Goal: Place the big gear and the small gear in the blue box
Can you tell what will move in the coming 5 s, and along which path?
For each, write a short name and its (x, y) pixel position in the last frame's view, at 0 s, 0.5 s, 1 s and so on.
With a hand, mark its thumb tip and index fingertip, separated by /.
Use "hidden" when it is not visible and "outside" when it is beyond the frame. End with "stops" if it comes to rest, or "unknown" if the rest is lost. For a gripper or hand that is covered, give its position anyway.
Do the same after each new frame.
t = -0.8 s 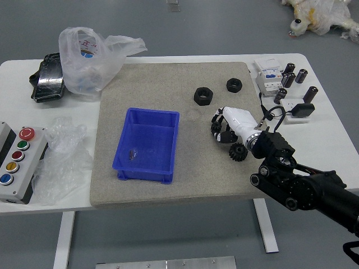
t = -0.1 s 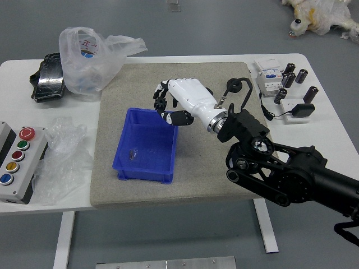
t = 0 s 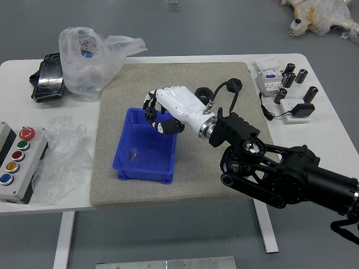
small black gear: (151, 114) (146, 143) (140, 163) (140, 167) stops
big black gear: hidden hidden (238, 152) (238, 152) (238, 152) (238, 152) (239, 151) (216, 128) (175, 109) (155, 119) (147, 139)
white five-fingered robot hand: (153, 123)/(145, 108) (159, 130)/(148, 107) (191, 122)/(194, 87) (236, 148)/(247, 115) (242, 157)/(253, 125) (234, 159)/(245, 129) (234, 160)/(237, 138) (212, 137)/(212, 116) (174, 120)/(169, 98) (159, 127)/(149, 104) (168, 114)/(165, 78)

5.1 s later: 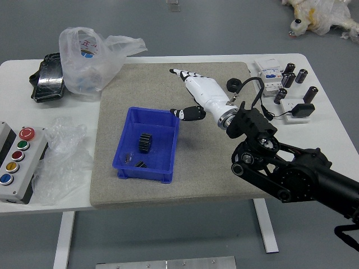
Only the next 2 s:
big black gear: (145, 143) (142, 154) stops
white five-fingered robot hand: (171, 110)/(170, 71) (220, 94)/(237, 64) (237, 102)/(254, 80) (263, 88)/(259, 76) (282, 80)/(267, 74)

